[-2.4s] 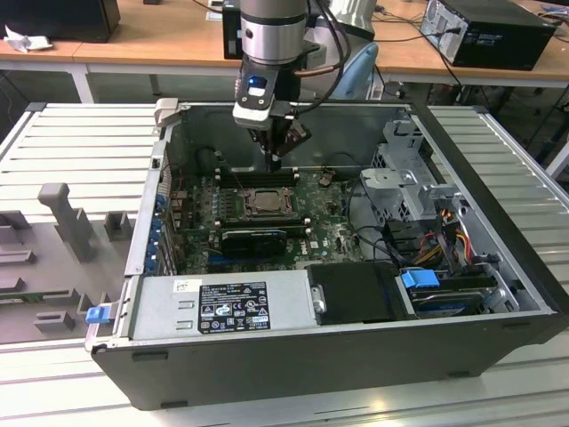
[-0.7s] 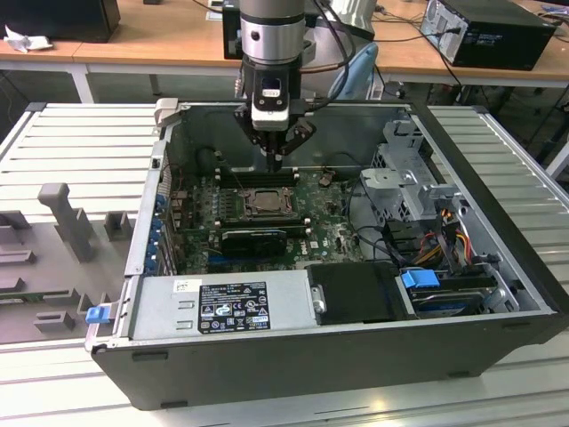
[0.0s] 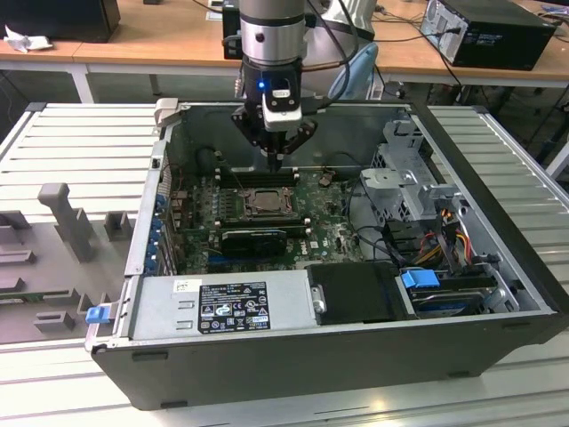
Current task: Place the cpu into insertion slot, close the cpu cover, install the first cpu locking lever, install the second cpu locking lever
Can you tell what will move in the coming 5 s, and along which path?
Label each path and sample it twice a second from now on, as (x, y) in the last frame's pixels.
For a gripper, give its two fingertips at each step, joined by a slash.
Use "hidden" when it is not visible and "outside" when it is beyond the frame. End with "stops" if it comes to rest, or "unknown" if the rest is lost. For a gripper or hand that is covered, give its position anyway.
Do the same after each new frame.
gripper: (275, 171)/(274, 171) (275, 171)/(275, 171) (272, 172)/(272, 172) (270, 173)/(270, 173) (269, 174)/(268, 174) (260, 175)/(259, 175) (250, 175)/(250, 175) (239, 177)/(238, 177) (221, 178)/(221, 178) (220, 173)/(220, 173) (224, 170)/(224, 170)

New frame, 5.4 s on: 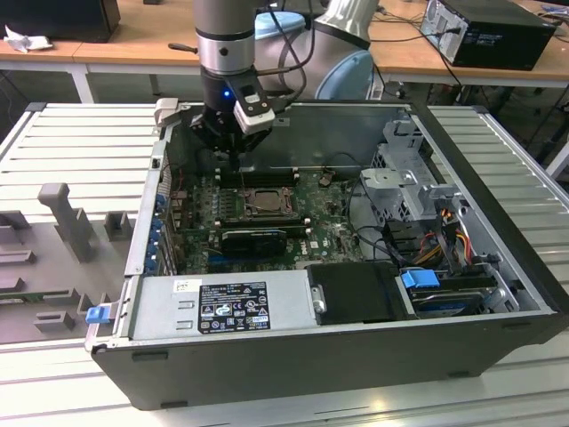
first metal CPU locking lever: (243, 176) (254, 179) (263, 181) (263, 181) (263, 181) (264, 182) (264, 182) stops
gripper: (234, 170)/(233, 170) (245, 170)/(244, 170) (254, 171)/(253, 171) (264, 169)/(263, 169) (265, 174)/(264, 174) (269, 176)/(268, 176) (271, 178)/(271, 178) (273, 179)/(273, 179) (273, 180)/(273, 180) stops

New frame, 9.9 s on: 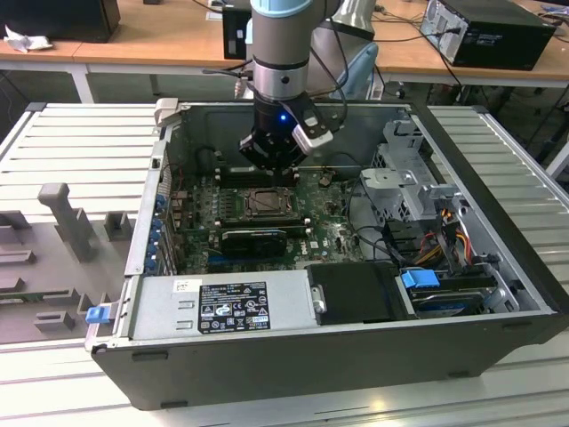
gripper: (277, 185)/(276, 185) (277, 184)/(277, 184) (278, 179)/(277, 179) (279, 188)/(279, 188) (280, 198)/(280, 198) (280, 199)/(280, 199) (276, 206)/(276, 206) (262, 209)/(261, 209) (254, 213)/(254, 213) (253, 217)/(252, 217) (250, 220)/(250, 220)

